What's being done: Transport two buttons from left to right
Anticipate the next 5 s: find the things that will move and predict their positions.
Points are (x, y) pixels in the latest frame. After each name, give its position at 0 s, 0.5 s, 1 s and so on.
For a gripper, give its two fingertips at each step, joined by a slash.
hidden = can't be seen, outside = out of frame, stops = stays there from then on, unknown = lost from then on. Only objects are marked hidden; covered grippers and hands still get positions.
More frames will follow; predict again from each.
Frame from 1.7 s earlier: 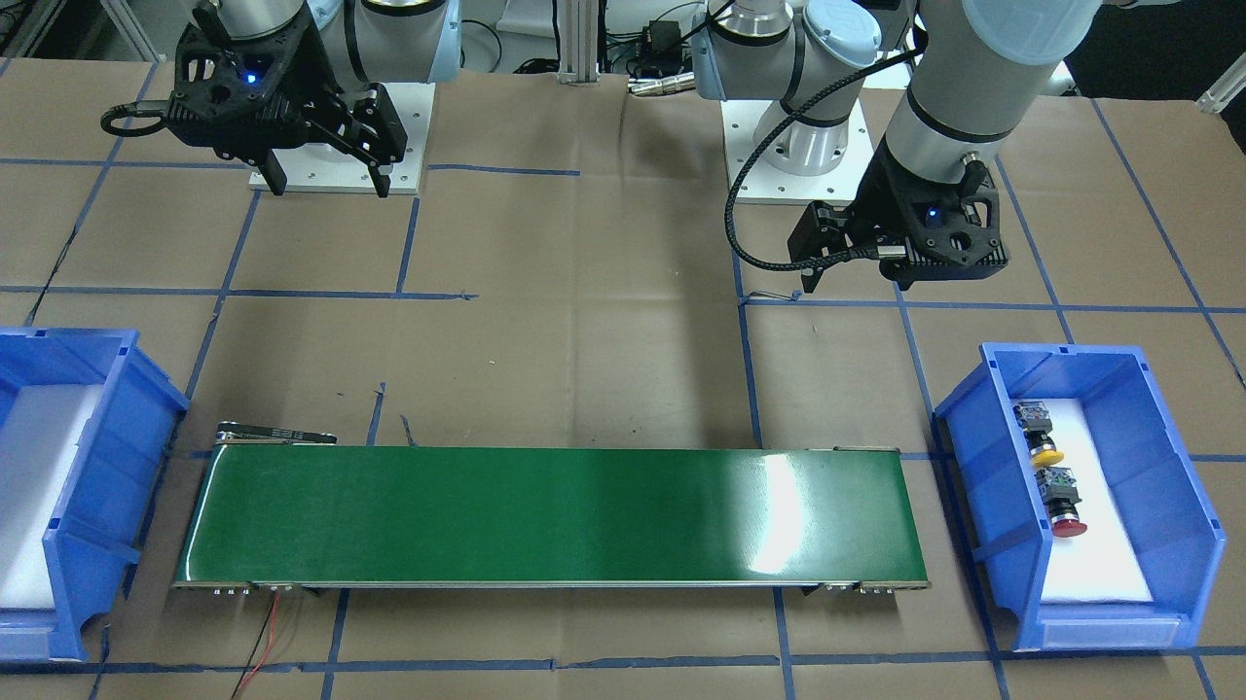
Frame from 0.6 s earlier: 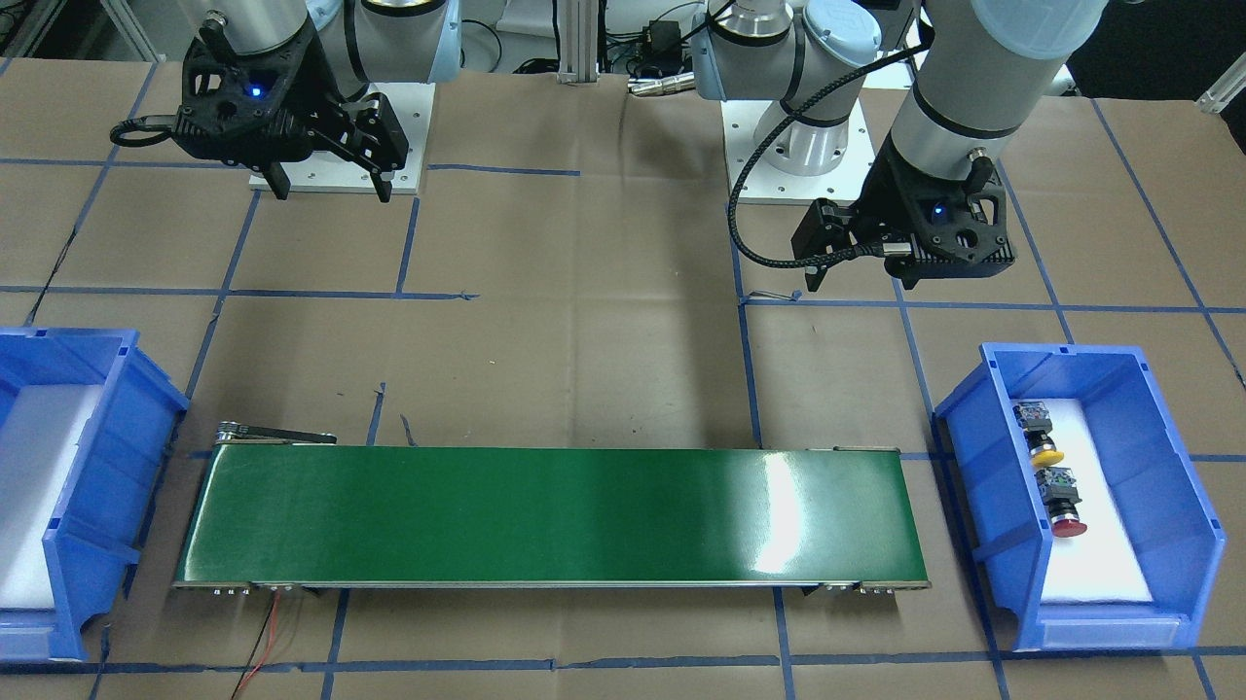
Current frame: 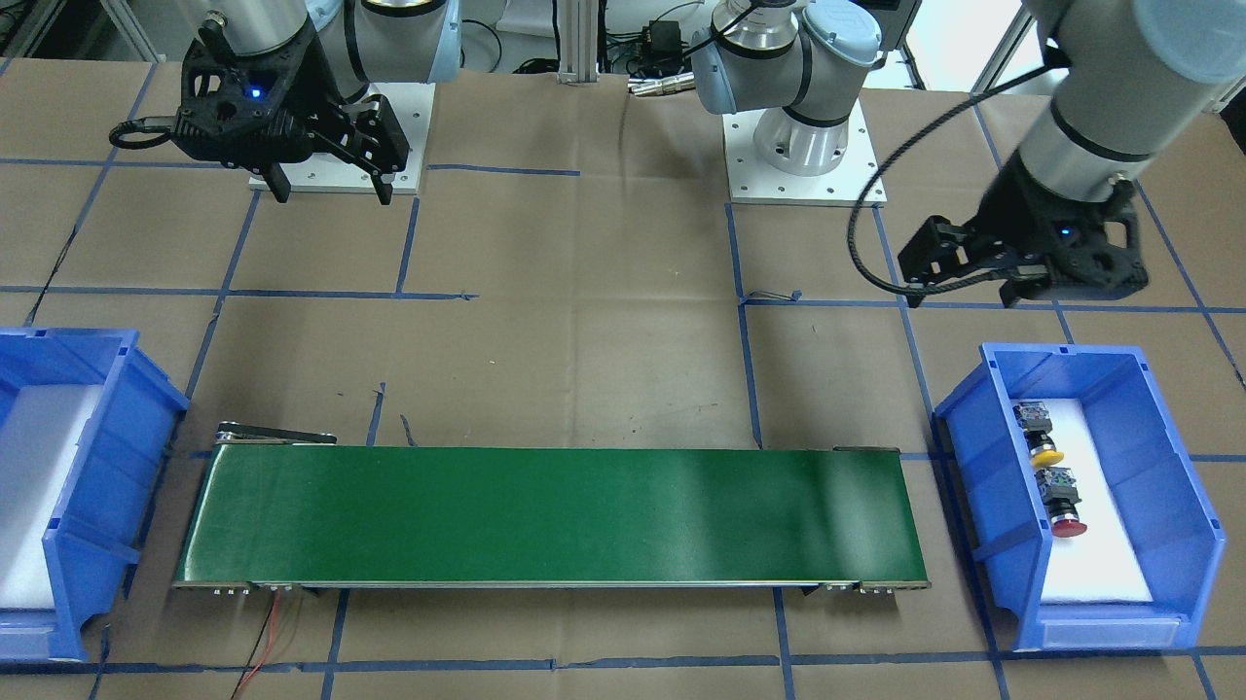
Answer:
yellow push button: (1040, 434) (1040, 434) (1040, 434) (1040, 434) (1040, 434) (1040, 434) (1040, 434) (1046, 434) (1070, 430) (1042, 438) (1012, 447)
robot's left gripper: (1003, 302)/(917, 302) (1142, 346)/(1060, 345) (1178, 397)/(1101, 392) (1154, 419)/(1081, 416) (1112, 427)/(1043, 428) (1073, 433)/(1008, 433) (1064, 437)/(1015, 438) (1050, 438)/(1022, 438) (1095, 427)/(1065, 427) (1143, 422)/(1109, 420) (1078, 445)/(1040, 442)

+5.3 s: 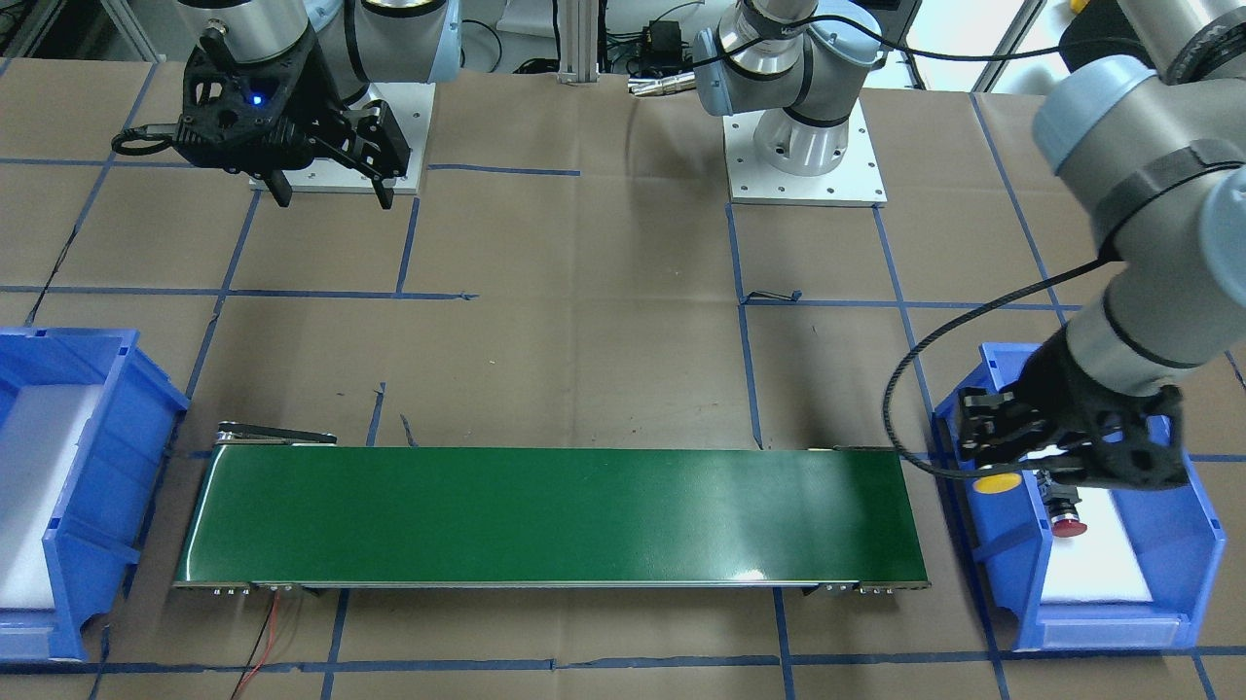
yellow push button: (993, 453) (897, 485) (801, 517) (758, 523) (736, 517) (717, 517) (698, 517) (681, 517) (662, 517) (643, 517) (625, 517)
robot's left gripper: (958, 459)/(921, 457) (832, 505)/(797, 505) (788, 521)/(754, 521) (812, 507)/(742, 507) (862, 469)/(775, 471) (984, 453)/(889, 450) (1126, 457)/(1035, 454) (1191, 462)/(1107, 457) (1184, 489)/(1103, 485) (1139, 502)/(1063, 497) (1101, 502)/(1032, 499)

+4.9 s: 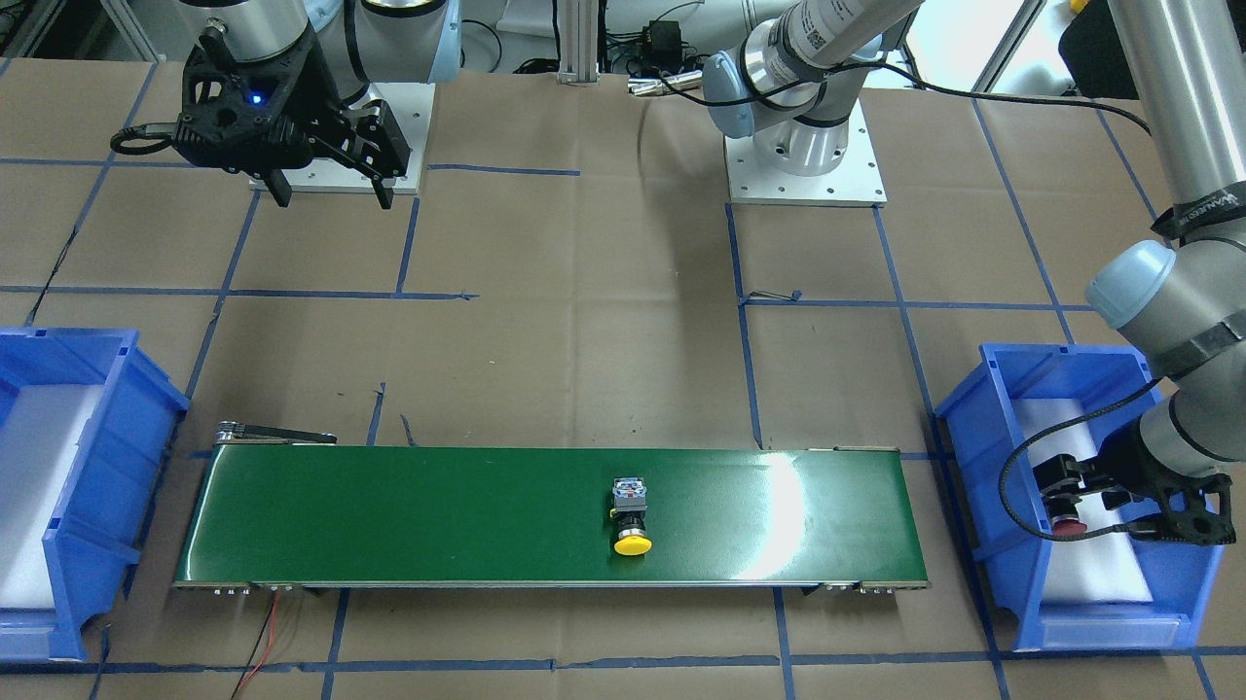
yellow push button: (629, 517) (612, 516) (594, 516) (578, 515) (563, 515) (543, 515) (524, 515) (508, 515) (491, 515) (468, 515) (445, 515)
red push button: (1061, 502) (1071, 503) (1081, 505) (1101, 485) (1136, 437) (1080, 428) (1001, 441) (935, 459) (868, 476) (848, 492) (828, 509)
robot's left gripper: (1105, 504)/(1034, 500) (1094, 502)/(1027, 499) (1082, 509)/(1048, 508) (1119, 495)/(1086, 494) (1160, 430)/(1124, 428) (1111, 424)/(1076, 424) (987, 439)/(953, 444) (902, 451)/(868, 458) (878, 481)/(845, 487) (866, 501)/(834, 507) (891, 499)/(823, 513)
robot's right gripper: (385, 205)/(292, 202) (385, 205)/(292, 202) (385, 205)/(292, 202) (385, 205)/(292, 202) (385, 204)/(292, 202) (385, 204)/(292, 202) (385, 204)/(292, 202) (385, 206)/(292, 204) (386, 257)/(293, 255) (389, 339)/(295, 338) (388, 402)/(299, 400)

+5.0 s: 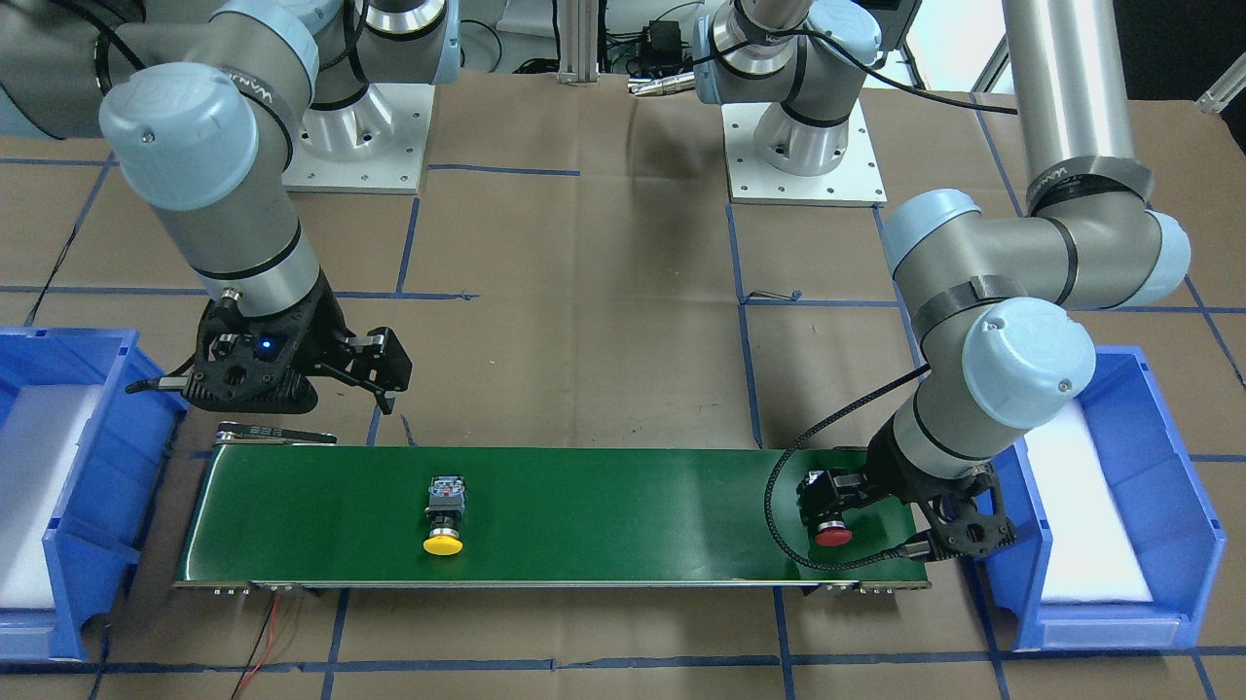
yellow push button: (444, 515) (424, 515) (402, 517) (361, 516) (313, 515) (265, 514) (153, 474) (29, 426) (30, 424) (52, 432) (60, 436)
red push button: (827, 509) (807, 508) (787, 507) (767, 507) (748, 507) (729, 507) (709, 507) (689, 507) (673, 507) (653, 507) (631, 507)
robot's left gripper: (893, 498)/(824, 513) (911, 432)/(831, 447) (901, 327)/(812, 335) (907, 284)/(817, 291) stops
robot's right gripper: (387, 406)/(298, 403) (385, 481)/(297, 477) (398, 506)/(314, 502) (406, 508)/(325, 504) (401, 511)/(335, 508) (288, 513)/(250, 511) (54, 444)/(10, 440) (23, 423)/outside (59, 429)/(27, 426) (79, 440)/(48, 438) (76, 435)/(24, 432)

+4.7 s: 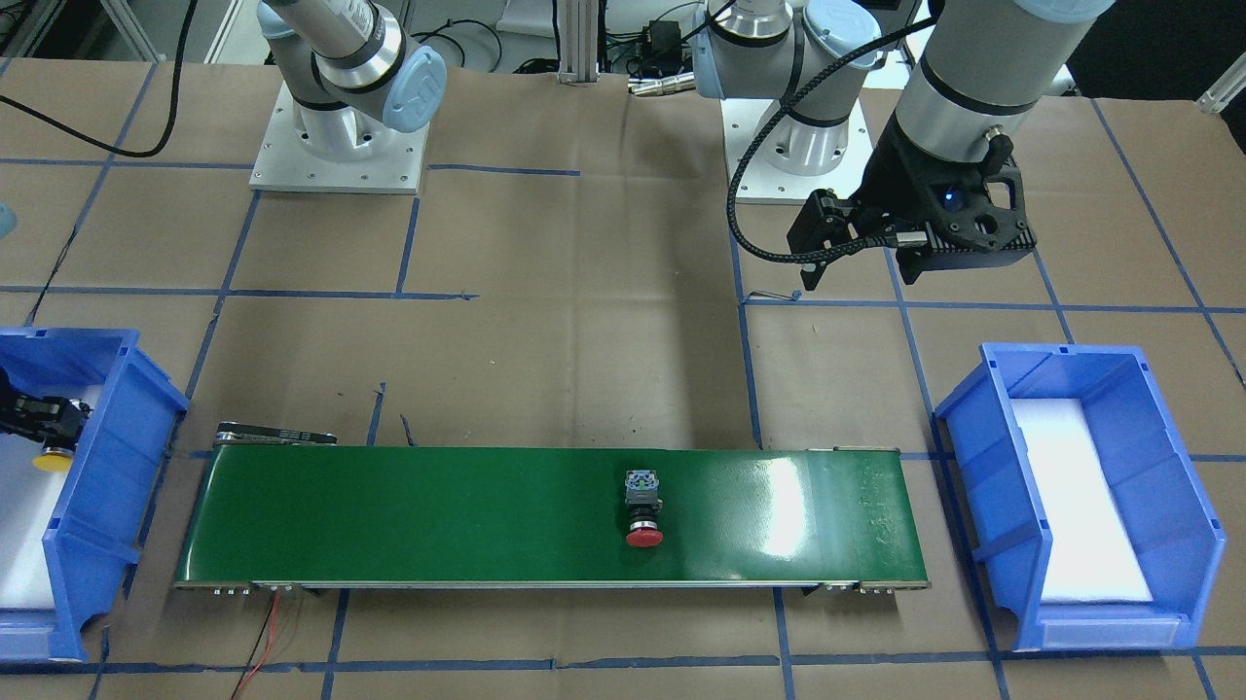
red push button: (642, 507) (621, 507) (600, 507) (580, 507) (559, 507) (540, 507) (522, 507) (499, 507) (474, 507) (457, 507) (440, 507)
robot's right gripper: (79, 438)/(45, 435) (55, 433)/outside outside (147, 406)/(43, 396) (301, 390)/(193, 385) (329, 407)/(223, 405) (344, 428)/(246, 425) (361, 449)/(269, 447) (397, 466)/(311, 468) (406, 474)/(324, 476) (406, 481)/(324, 483)

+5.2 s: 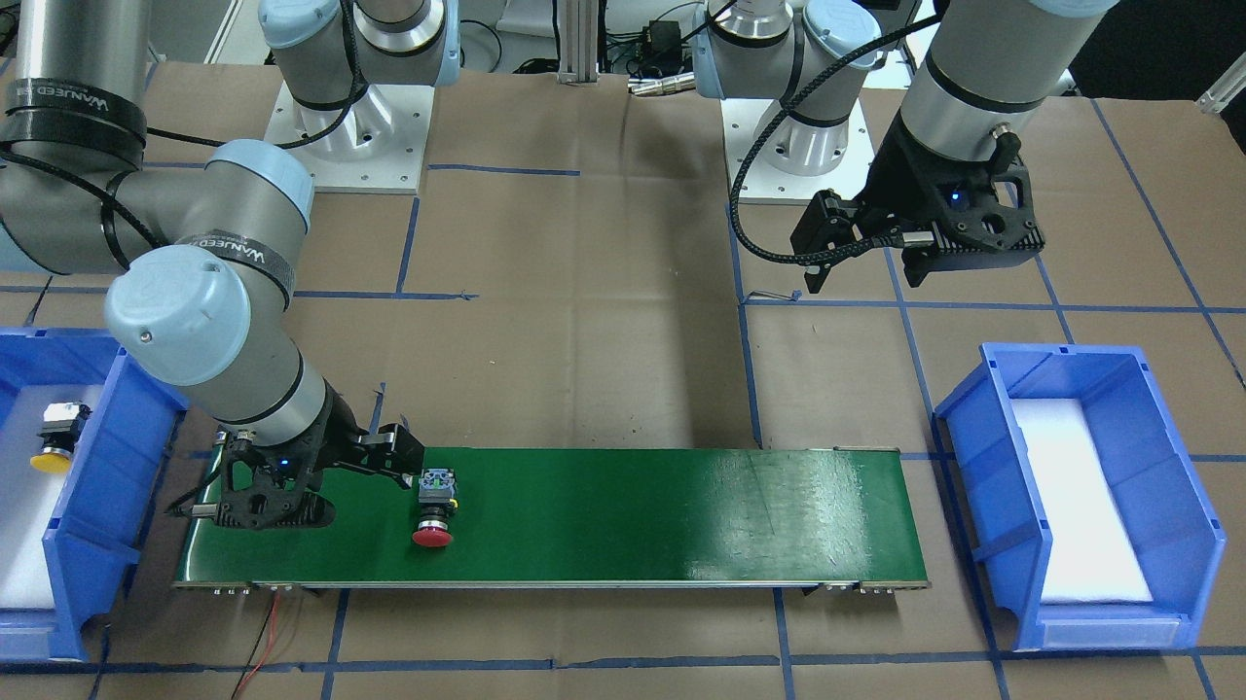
red push button: (434, 507) (405, 509) (383, 509) (347, 508) (221, 500) (111, 492) hidden hidden (9, 523) (11, 531) (13, 538)
robot's right gripper: (407, 485)/(325, 486) (408, 492)/(327, 493) (413, 495)/(336, 495) (406, 497)/(350, 496) (333, 501)/(297, 498) (126, 488)/(85, 483) outside (18, 511)/outside (52, 514)/(17, 514) (47, 530)/(5, 531) (34, 532)/outside

